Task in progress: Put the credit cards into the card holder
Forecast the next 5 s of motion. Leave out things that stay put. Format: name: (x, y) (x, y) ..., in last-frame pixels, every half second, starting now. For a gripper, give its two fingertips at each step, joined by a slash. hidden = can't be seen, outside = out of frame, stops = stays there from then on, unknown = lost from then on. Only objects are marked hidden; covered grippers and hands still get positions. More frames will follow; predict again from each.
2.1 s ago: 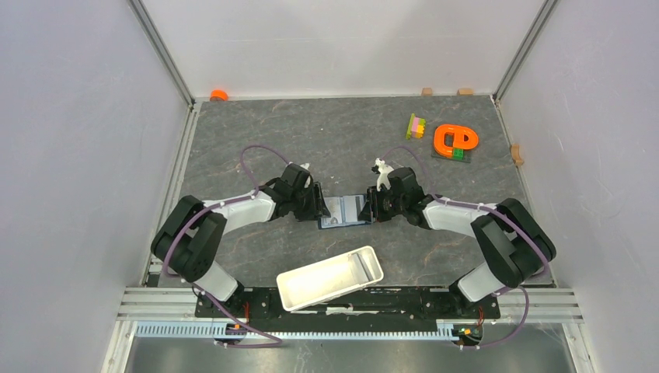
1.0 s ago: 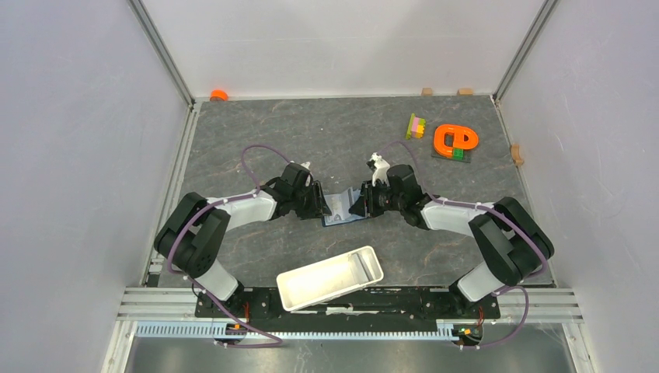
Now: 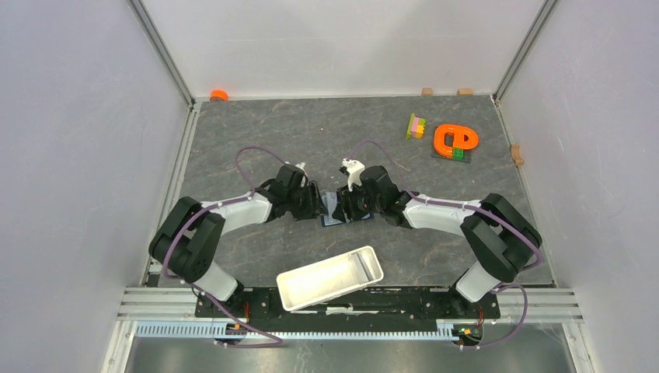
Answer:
robot's left gripper: (316, 215)/(328, 212) (293, 208)/(313, 203) (273, 176)/(299, 174) (269, 178)/(295, 177) stops
robot's right gripper: (333, 215)/(342, 209) (336, 210)/(349, 200) (354, 256)/(368, 244) (352, 271)/(367, 259) (350, 273)/(359, 265) (351, 270)/(354, 268) (352, 269)/(355, 267) (360, 265)/(360, 265) (349, 270)/(358, 264) stops

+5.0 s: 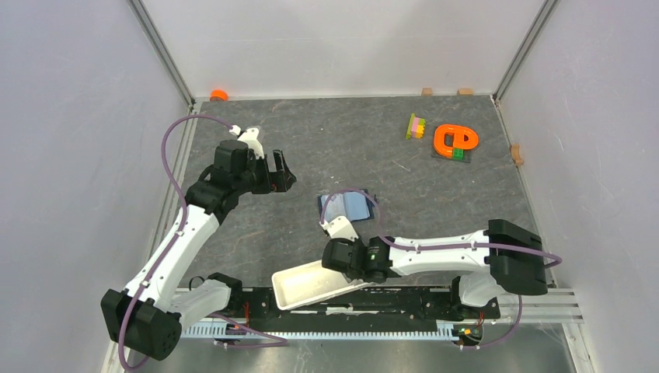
white rectangular tray: (325, 279) (325, 279) (325, 279) (325, 279) (328, 279) (331, 278) (334, 277) (334, 277) (334, 277) (337, 276) (339, 275)
robot's right gripper: (347, 268)/(359, 260) (353, 264)/(363, 256) (352, 264)/(361, 256) (356, 266)/(362, 259) (362, 261)/(368, 255) (362, 260)/(370, 252) (362, 265)/(371, 258) (353, 264)/(359, 259) (354, 262)/(357, 260) (367, 256)/(369, 255) (367, 255)/(369, 254)

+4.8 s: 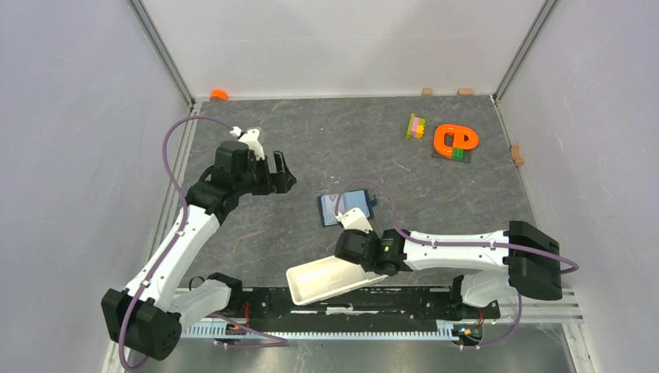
robot's right gripper: (367, 256)/(370, 254) (363, 256)/(379, 246) (363, 225)/(391, 211) (353, 239)/(375, 221) (353, 263)/(370, 249) (357, 269)/(372, 256) (359, 264)/(368, 257) (362, 263)/(368, 258) (363, 260)/(366, 258) (366, 257)/(366, 257) (368, 255)/(368, 255)

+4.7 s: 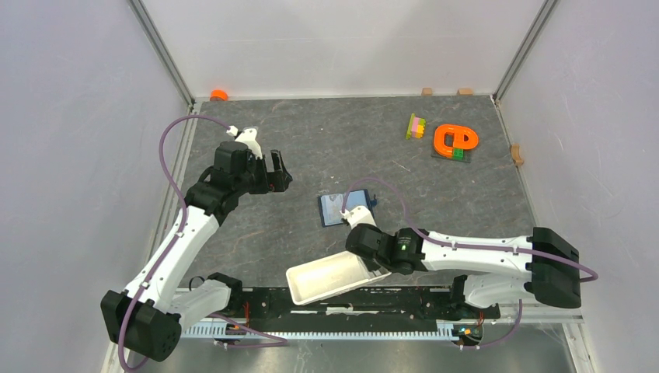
white rectangular tray: (339, 275) (339, 275) (339, 275) (341, 275) (343, 274) (345, 270) (347, 267) (350, 266) (352, 264) (355, 263) (358, 262)
robot's right gripper: (366, 256)/(367, 256) (368, 255)/(368, 255) (358, 263)/(368, 253) (367, 259)/(372, 253) (373, 257)/(375, 255) (375, 254)/(377, 253) (377, 254)/(386, 249) (382, 251)/(392, 245) (388, 245)/(393, 242) (381, 253)/(405, 239) (386, 252)/(410, 239)

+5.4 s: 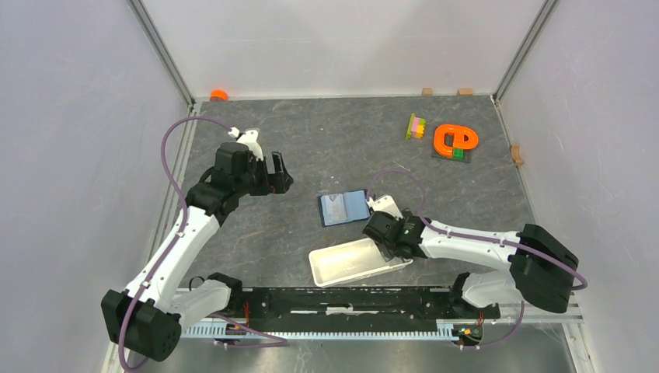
white rectangular tray: (360, 261) (365, 259) (370, 257) (366, 256) (363, 253) (360, 251) (358, 247) stops
robot's left gripper: (265, 181)/(291, 179) (265, 181)/(291, 180) (266, 181)/(292, 180) (291, 219)/(316, 219) (299, 252)/(322, 249) (309, 255)/(315, 255) (311, 247)/(312, 247) stops
robot's right gripper: (391, 248)/(413, 237) (397, 247)/(418, 238) (405, 246)/(413, 243) (399, 246)/(404, 245) (397, 244)/(403, 243) (396, 242)/(402, 241) (396, 239)/(408, 236) stops

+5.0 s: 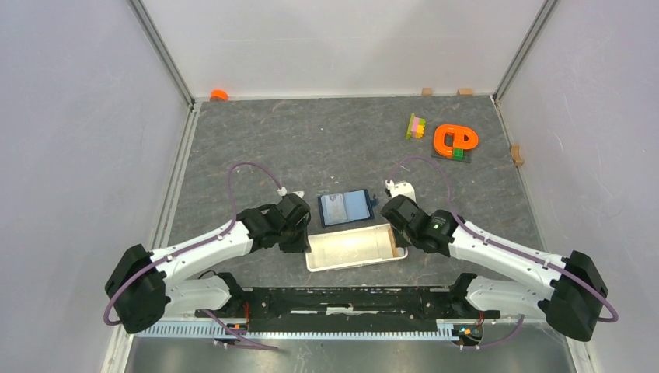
silver card with black stripe: (396, 238) (396, 240) (396, 240) (398, 239) (399, 243) hidden hidden hidden (352, 219) stops
robot's left gripper: (307, 249)/(309, 249) (307, 249)/(309, 249) (308, 249)/(309, 249) (307, 250)/(308, 250) (304, 251)/(305, 251) (294, 242)/(319, 245) (319, 199)/(340, 203) (344, 198)/(348, 202) (348, 208)/(348, 208) (346, 214)/(346, 214) (338, 204)/(348, 209)
robot's right gripper: (397, 235)/(402, 234) (395, 239)/(405, 236) (397, 239)/(403, 237) (398, 238)/(403, 236) (400, 242)/(400, 242) (399, 217)/(399, 217) (364, 194)/(364, 194) (343, 215)/(343, 215) (343, 218)/(343, 218) (350, 222)/(353, 213) (351, 209)/(351, 209)

